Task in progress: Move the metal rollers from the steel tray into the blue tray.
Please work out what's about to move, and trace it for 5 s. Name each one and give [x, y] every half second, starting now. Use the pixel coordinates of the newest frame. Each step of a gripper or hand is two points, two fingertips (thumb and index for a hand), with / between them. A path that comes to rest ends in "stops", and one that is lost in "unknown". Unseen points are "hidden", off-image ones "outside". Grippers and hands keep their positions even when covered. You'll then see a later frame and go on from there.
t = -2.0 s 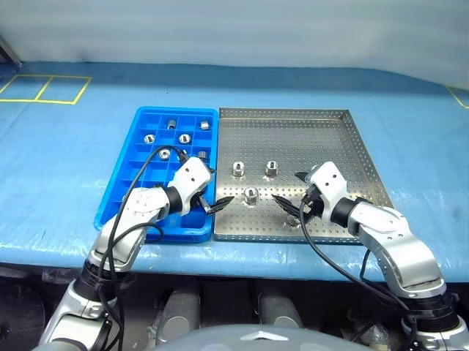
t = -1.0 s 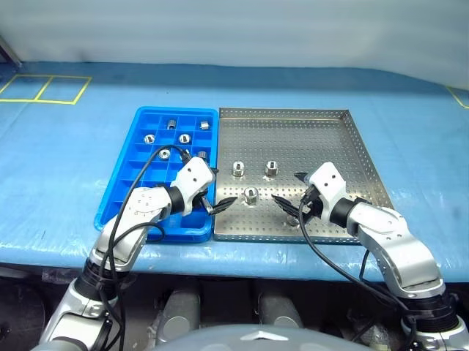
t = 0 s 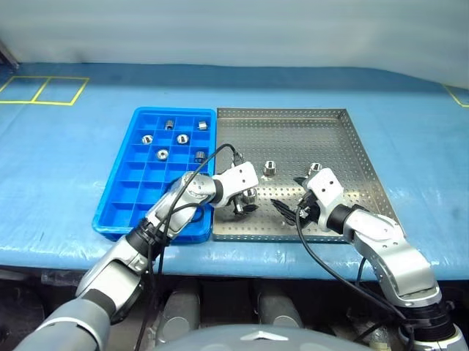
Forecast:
metal roller: [249, 195] [248, 189] [248, 181] [167, 154] [151, 162] [152, 164] [136, 171] [130, 174] stops
metal roller: hidden hidden hidden [244, 170] [254, 170] [253, 170] [238, 168] [234, 169] [230, 169] stops
metal roller: [291, 218] [291, 218] [292, 219] [298, 221] [306, 224] [305, 224] [293, 219] [290, 218] [288, 216] [287, 216] hidden
metal roller: [270, 168] [270, 168] [270, 168] [278, 170] [287, 173] [287, 173] [272, 169] [267, 167] stops
metal roller: hidden hidden [328, 193] [335, 197] [344, 203] [344, 203] [329, 195] [324, 192] hidden [319, 190] [320, 191]
left gripper: [248, 186]/[259, 207] [247, 181]/[258, 197] [247, 174]/[259, 187] [162, 152]/[175, 156] [144, 161]/[159, 165] [178, 132]/[214, 138] [236, 157]/[254, 172] [234, 159]/[251, 172] [231, 159]/[244, 169] [231, 157]/[240, 163] [230, 159]/[239, 165]
right gripper: [270, 199]/[293, 178] [265, 201]/[286, 180] [257, 204]/[277, 181] [249, 203]/[267, 179] [247, 203]/[265, 179] [252, 203]/[271, 178] [256, 205]/[277, 182] [258, 203]/[280, 181] [256, 201]/[278, 179] [253, 202]/[274, 180] [251, 201]/[273, 179]
hand in white glove on the left: outside outside outside outside outside [456, 294]/[459, 290] [453, 269]/[456, 257] [434, 264]/[447, 250] [429, 254]/[439, 238] [416, 245]/[430, 230] [417, 246]/[430, 231]
bare hand on the right: outside outside outside outside outside outside [441, 301]/[430, 276] [393, 335]/[398, 314] [395, 339]/[396, 314] [402, 342]/[406, 317] [404, 343]/[408, 317]

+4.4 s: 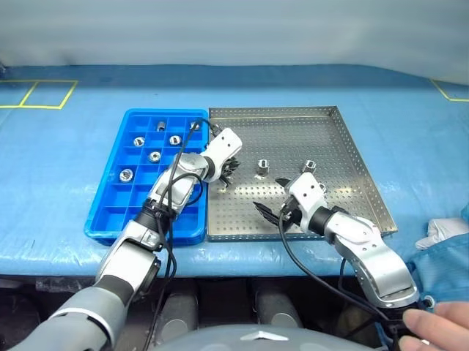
left gripper: [232, 156]/[240, 162] [230, 159]/[239, 165] [229, 161]/[237, 167] [226, 158]/[235, 163] [223, 159]/[231, 165] [225, 160]/[232, 171] [228, 160]/[233, 172] [227, 159]/[231, 172] [227, 157]/[229, 171] stops
right gripper: [253, 202]/[275, 180] [251, 201]/[273, 179] [250, 200]/[271, 178] [249, 200]/[270, 178] [248, 200]/[270, 178] [246, 201]/[267, 178] [244, 200]/[264, 178] [243, 200]/[264, 177] [242, 200]/[263, 177] [240, 199]/[262, 176] [239, 197]/[261, 175]
bare hand on the right: [402, 342]/[405, 317] [403, 343]/[407, 317] [405, 343]/[410, 317] [407, 344]/[411, 317] [408, 344]/[413, 317] stops

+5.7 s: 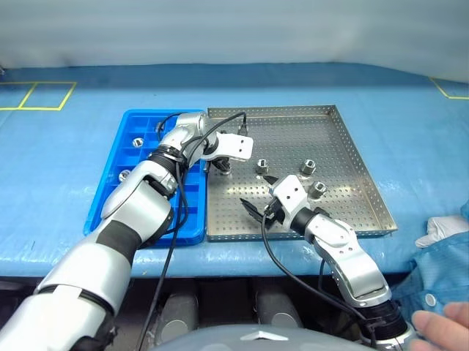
metal roller: [125, 176] [124, 176] [135, 172] [152, 165] [160, 162] [176, 156] [224, 134] hidden [292, 181] [285, 178] [283, 178]
metal roller: [225, 168] [232, 155] [190, 166] [127, 186] [138, 200] [145, 202] hidden [127, 213] [117, 220] [110, 224] [109, 225]
metal roller: hidden hidden hidden [302, 224] hidden hidden [311, 230] hidden [293, 216] [287, 213] [285, 212]
metal roller: [262, 167] [261, 167] [270, 168] [285, 172] [294, 175] [299, 177] [298, 175] [279, 170] [267, 167] [260, 166] [258, 166]
metal roller: [317, 190] [316, 190] [325, 194] [340, 202] [349, 208] [356, 212] [354, 210] [338, 200] hidden [314, 189] [313, 187]
left gripper: [225, 160]/[227, 172] [232, 148]/[237, 158] [187, 161]/[195, 167] [119, 182]/[132, 187] [130, 197]/[144, 203] [137, 181]/[171, 186] [202, 173]/[221, 189] [241, 171]/[259, 191] [258, 179]/[275, 199] [274, 191]/[289, 215] [280, 200]/[291, 225]
right gripper: [240, 198]/[262, 176] [239, 197]/[261, 175] [232, 197]/[252, 173] [225, 198]/[243, 172] [221, 201]/[237, 174] [225, 202]/[243, 175] [237, 203]/[259, 178] [266, 201]/[288, 186] [282, 203]/[304, 191] [293, 198]/[314, 190] [297, 198]/[317, 191]
hand in white glove on the left: [415, 243]/[429, 227] [415, 243]/[428, 227] [423, 254]/[436, 239] [438, 272]/[451, 257] [403, 154]/[374, 137] [185, 148]/[175, 146] [232, 135]/[221, 133] [343, 185]/[332, 179] [437, 211]/[410, 200] outside outside
bare hand on the right: [411, 345]/[414, 318] [413, 346]/[416, 319] [421, 347]/[425, 321] [431, 349]/[435, 325] [429, 345]/[440, 329] [422, 349]/[436, 339] [412, 349]/[427, 340] [406, 346]/[419, 335] [411, 345]/[426, 329] [416, 345]/[429, 327] [421, 347]/[434, 326]

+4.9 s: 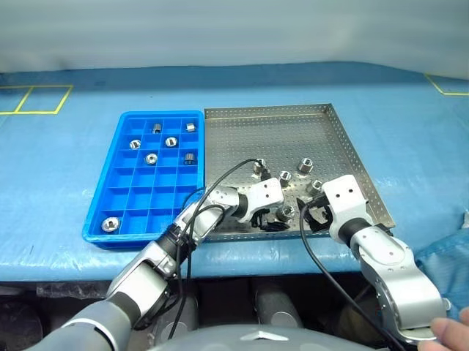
metal roller: [284, 178] [278, 177] [278, 177] [290, 181] [309, 189] [315, 191] [314, 189] [295, 181] [287, 179] stops
metal roller: [110, 224] [105, 229] [105, 229] [116, 219] hidden hidden [136, 207] [118, 219] [111, 223] stops
metal roller: [286, 213] [281, 210] [274, 193] [216, 174] hidden [163, 166] [156, 167] [132, 176] [124, 179] stops
metal roller: [259, 166] [254, 166] [254, 166] [266, 167] [286, 172] [293, 174] [289, 173] [270, 167] [293, 162] [285, 186] [278, 196]
metal roller: [314, 188] [308, 185] [309, 185] [321, 192] [342, 202] [348, 205] [346, 204] [328, 193] hidden hidden hidden
left gripper: [279, 200]/[290, 227] [281, 200]/[292, 218] [274, 186]/[287, 200] [216, 168]/[227, 176] [160, 165]/[173, 170] [152, 160]/[168, 162] [222, 122]/[249, 133] [261, 154]/[276, 170] [259, 156]/[274, 173] [261, 167]/[274, 186] [263, 180]/[274, 202]
right gripper: [297, 197]/[317, 190] [296, 200]/[318, 196] [273, 207]/[305, 190] [240, 214]/[258, 188] [231, 207]/[248, 182] [231, 204]/[249, 180] [244, 203]/[266, 181] [262, 208]/[288, 190] [267, 211]/[295, 194] [266, 213]/[293, 196] [265, 217]/[292, 198]
hand in white glove on the left: outside [462, 231]/[455, 219] [463, 233]/[457, 222] outside outside [465, 266]/[458, 255] [460, 251]/[443, 241] [276, 159]/[275, 154] [297, 161]/[289, 156] [344, 189]/[335, 184] [403, 206]/[391, 198]

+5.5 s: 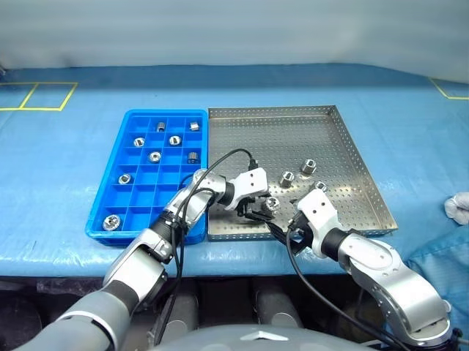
metal roller: [287, 179] [287, 179] [287, 179] [307, 188] [307, 188] hidden hidden [285, 182] [248, 172] [212, 163] hidden
metal roller: [111, 222] [111, 223] [111, 222] hidden hidden hidden [125, 213] [125, 214] hidden hidden hidden
metal roller: [125, 178] [124, 179] [125, 178] hidden hidden [146, 170] [143, 171] [146, 170] [158, 166] [170, 162] [170, 162]
metal roller: [270, 205] [267, 201] [240, 167] [167, 173] [164, 189] [162, 192] [160, 193] [163, 192] [173, 189] [183, 185] [183, 185]
metal roller: [318, 189] [317, 189] [319, 189] [338, 201] [338, 201] [338, 200] [335, 198] [339, 200] [350, 209] [361, 218] hidden
left gripper: [266, 194]/[275, 218] [265, 192]/[275, 210] [237, 162]/[251, 174] [161, 171]/[177, 176] [152, 175]/[182, 183] [232, 165]/[254, 193] [248, 176]/[266, 208] [235, 176]/[256, 204] [199, 171]/[227, 189] [163, 166]/[198, 173] [180, 164]/[212, 176]
right gripper: [265, 221]/[290, 201] [264, 221]/[290, 202] [256, 216]/[280, 197] [244, 214]/[263, 192] [245, 214]/[266, 192] [267, 181]/[289, 174] [284, 181]/[307, 178] [272, 182]/[294, 179] [238, 175]/[256, 168] [203, 169]/[218, 157] [226, 165]/[244, 156]

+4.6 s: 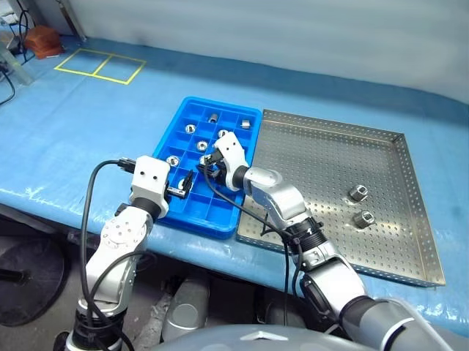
metal roller: [205, 161] hidden hidden [192, 170] [186, 172] [179, 173] hidden hidden [208, 168] [215, 168] [218, 167]
metal roller: hidden hidden [140, 204] [130, 210] [124, 214] [117, 217] [122, 214] [125, 211] hidden [152, 197] hidden
metal roller: [172, 161] [169, 162] [162, 164] [148, 169] [141, 172] [134, 175] [140, 172] [150, 168] [166, 163] [174, 161] [177, 160]
metal roller: [185, 184] [182, 185] [178, 187] [164, 190] [158, 193] [152, 195] [157, 194] [166, 190] [179, 185] [187, 184] [190, 183]
metal roller: [363, 219] hidden hidden hidden hidden [328, 197] [278, 182] [228, 177] [200, 190] [197, 199] [199, 208]
left gripper: [156, 165]/[192, 170] [187, 164]/[219, 178] [224, 163]/[250, 187] [251, 168]/[274, 198] [255, 173]/[277, 203] [259, 177]/[280, 207] [227, 172]/[252, 197] [188, 174]/[218, 194] [158, 188]/[190, 207] [160, 194]/[192, 212] [169, 189]/[201, 208]
right gripper: [196, 167]/[210, 155] [236, 165]/[254, 157] [282, 165]/[306, 160] [310, 171]/[335, 169] [315, 184]/[337, 181] [320, 197]/[339, 194] [270, 184]/[287, 177] [220, 180]/[236, 171] [192, 195]/[206, 183] [191, 194]/[207, 180] [194, 184]/[215, 165]

